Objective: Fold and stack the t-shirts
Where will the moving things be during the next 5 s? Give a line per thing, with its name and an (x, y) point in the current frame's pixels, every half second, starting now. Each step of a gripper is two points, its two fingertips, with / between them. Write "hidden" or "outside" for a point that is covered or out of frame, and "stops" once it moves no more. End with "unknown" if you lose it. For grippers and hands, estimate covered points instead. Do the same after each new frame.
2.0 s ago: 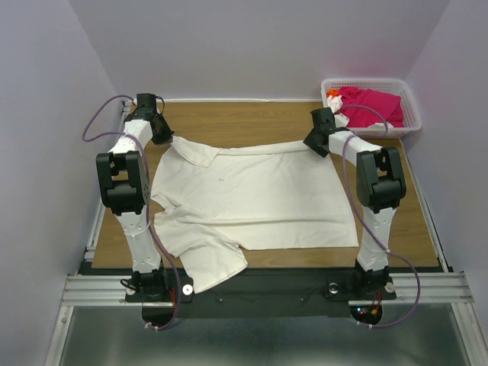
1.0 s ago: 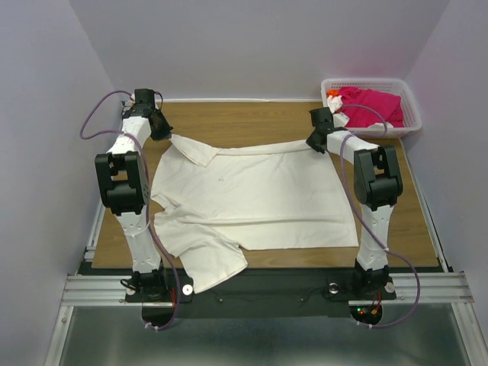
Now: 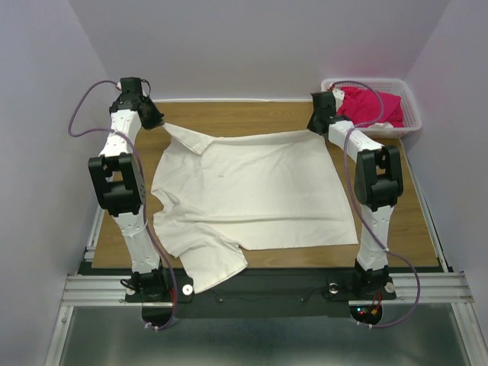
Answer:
robot's left gripper: (162, 123)/(162, 123) (166, 144)/(166, 144) (167, 154)/(167, 154) (172, 172)/(172, 172) (175, 187)/(175, 187) (174, 194)/(174, 194) (166, 202)/(180, 186) (157, 175)/(171, 161) (178, 184)/(196, 175) (199, 175)/(219, 177) (199, 174)/(212, 177)
robot's right gripper: (318, 126)/(318, 126) (319, 132)/(319, 132) (323, 139)/(323, 139) (323, 150)/(323, 150) (321, 155)/(321, 155) (322, 155)/(322, 155) (319, 153)/(325, 155) (322, 147)/(332, 150) (317, 158)/(326, 162) (310, 159)/(325, 166) (311, 164)/(326, 171)

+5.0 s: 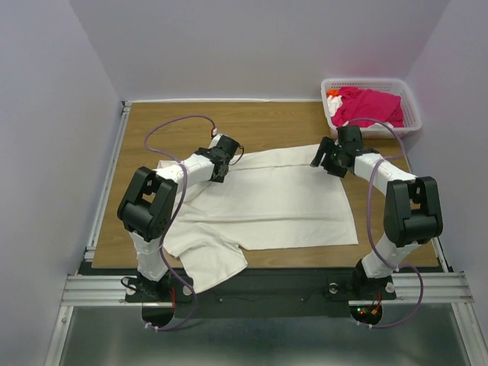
robot's left gripper: (199, 174)/(212, 177) (202, 176)/(214, 179) (201, 163)/(209, 166) (188, 157)/(196, 158) (200, 164)/(217, 165) (203, 182)/(211, 183) (195, 171)/(198, 171) (175, 148)/(189, 149) (183, 163)/(199, 159) (196, 180)/(208, 173) (198, 174)/(206, 168)

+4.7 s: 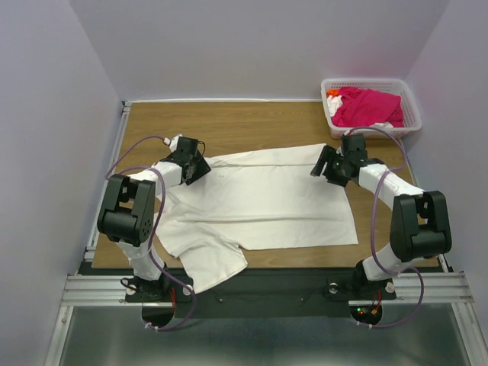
robot's left gripper: (197, 177)/(207, 170) (200, 172)/(205, 168) (203, 169)/(203, 169) (204, 168)/(204, 168) (218, 184)/(218, 184) (214, 198)/(229, 190) (170, 188)/(182, 178) (165, 171)/(176, 162) (166, 175)/(177, 166) (172, 193)/(183, 184) (161, 184)/(170, 175)
robot's right gripper: (311, 173)/(326, 180) (311, 173)/(326, 180) (312, 172)/(327, 179) (318, 153)/(331, 160) (318, 154)/(331, 160) (317, 154)/(330, 161) (315, 150)/(326, 155) (318, 150)/(329, 155) (320, 157)/(331, 163) (316, 163)/(326, 169) (320, 167)/(329, 174)

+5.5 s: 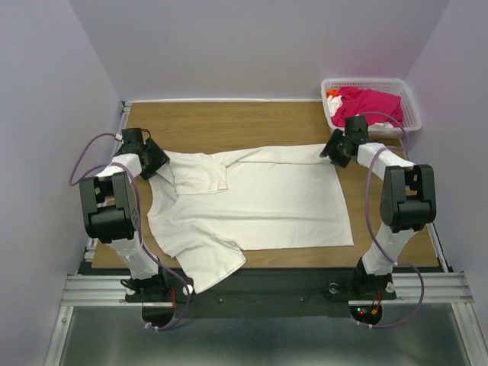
robot's left gripper: (156, 172)/(168, 162) (172, 187)/(182, 180) (177, 193)/(188, 187) (179, 189)/(182, 187) (182, 188)/(182, 188) (181, 186)/(181, 186) (181, 185)/(181, 185) (178, 175)/(178, 175) (177, 179)/(177, 179) (177, 186)/(177, 186) (182, 200)/(182, 200)
robot's right gripper: (322, 155)/(331, 161) (322, 155)/(332, 161) (322, 156)/(332, 162) (322, 156)/(332, 162) (322, 156)/(332, 161) (321, 158)/(330, 164) (326, 161)/(327, 161) (329, 158)/(329, 158) (333, 148)/(333, 148) (336, 150)/(336, 150) (335, 159)/(335, 159)

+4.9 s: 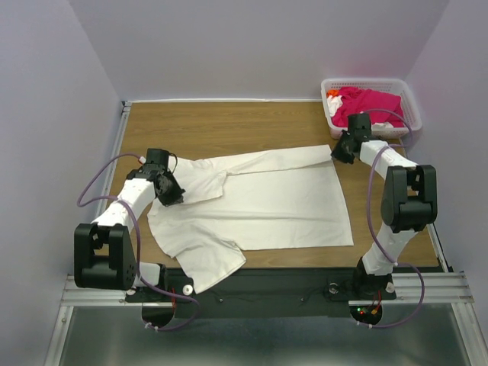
white t-shirt: (242, 205) (242, 206) (242, 206) (242, 206) (239, 205) (234, 203) stops
robot's left gripper: (182, 200)/(182, 200) (185, 199)/(188, 197) (160, 182)/(175, 168) (162, 161)/(173, 153) (159, 164)/(159, 164) (150, 157)/(153, 154) (144, 159)/(160, 148) (196, 178)/(212, 177) (212, 188)/(225, 188) (178, 160)/(188, 156) (175, 161)/(182, 158)
robot's right gripper: (335, 158)/(335, 158) (334, 163)/(335, 163) (331, 151)/(336, 154) (324, 147)/(328, 150) (325, 150)/(328, 152) (324, 148)/(328, 150) (289, 142)/(293, 143) (278, 170)/(282, 172) (288, 167)/(293, 168) (296, 149)/(301, 150) (296, 151)/(301, 152)

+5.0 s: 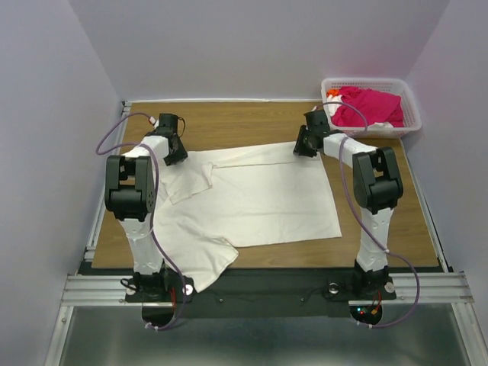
white t-shirt: (233, 201) (236, 179) (236, 179) (236, 179) (236, 179) (236, 179) (236, 180) (236, 180) (237, 181) (236, 178) (235, 174)
robot's left gripper: (175, 162)/(182, 159) (183, 138)/(191, 134) (160, 143)/(179, 132) (157, 207)/(174, 196) (152, 216)/(167, 204) (156, 223)/(167, 215) (162, 218)/(163, 216) (163, 217)/(163, 216) (163, 216)/(163, 216) (159, 212)/(160, 211) (158, 198)/(158, 198)
robot's right gripper: (296, 151)/(300, 153) (304, 133)/(309, 135) (306, 133)/(316, 136) (314, 182)/(323, 186) (323, 197)/(333, 201) (328, 204)/(339, 208) (330, 207)/(340, 211) (332, 213)/(342, 217) (337, 214)/(337, 214) (338, 195)/(338, 195) (337, 182)/(337, 182)

